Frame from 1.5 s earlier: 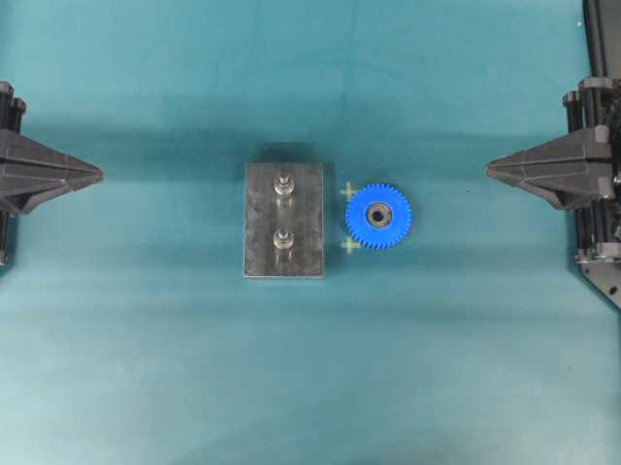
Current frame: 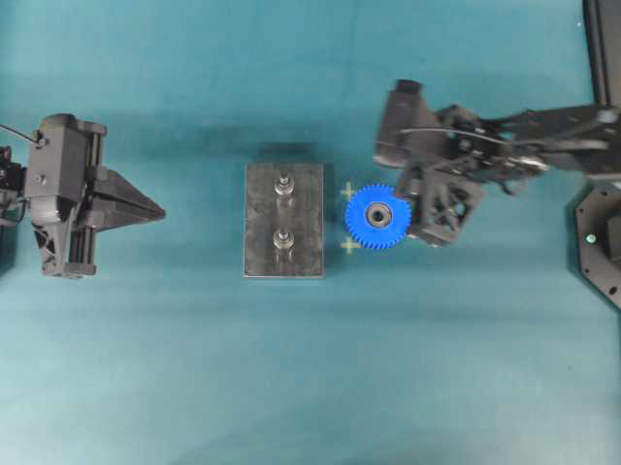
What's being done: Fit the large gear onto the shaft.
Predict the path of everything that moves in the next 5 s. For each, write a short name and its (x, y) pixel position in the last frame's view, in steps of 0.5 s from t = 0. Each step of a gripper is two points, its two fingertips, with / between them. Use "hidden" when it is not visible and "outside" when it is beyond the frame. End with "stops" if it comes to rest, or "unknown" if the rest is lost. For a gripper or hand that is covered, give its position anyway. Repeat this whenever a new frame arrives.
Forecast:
large blue gear: (378, 216) (378, 216) (378, 216) (378, 216) (378, 215) (365, 208) (333, 195) (302, 181) (285, 174) stops
robot's left gripper: (160, 213)/(160, 216) (140, 216)/(140, 218) (129, 217)/(129, 219) (126, 217)/(126, 219) stops
robot's right gripper: (398, 196)/(399, 194) (377, 218)/(389, 168) (379, 224)/(391, 174) (375, 224)/(387, 175) (385, 215)/(392, 188) (369, 201)/(377, 173) (320, 168)/(329, 139) (287, 163)/(297, 135) (285, 168)/(295, 140) stops

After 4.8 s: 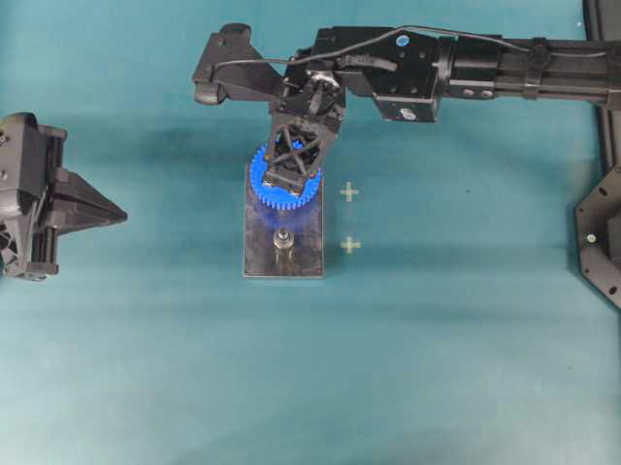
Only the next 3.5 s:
robot's right gripper: (287, 168)/(297, 141) (284, 177)/(300, 134) (272, 177)/(288, 132) (264, 193)/(279, 148) (261, 199)/(275, 153) (264, 198)/(277, 152) (270, 207)/(282, 161) (260, 180)/(274, 132)

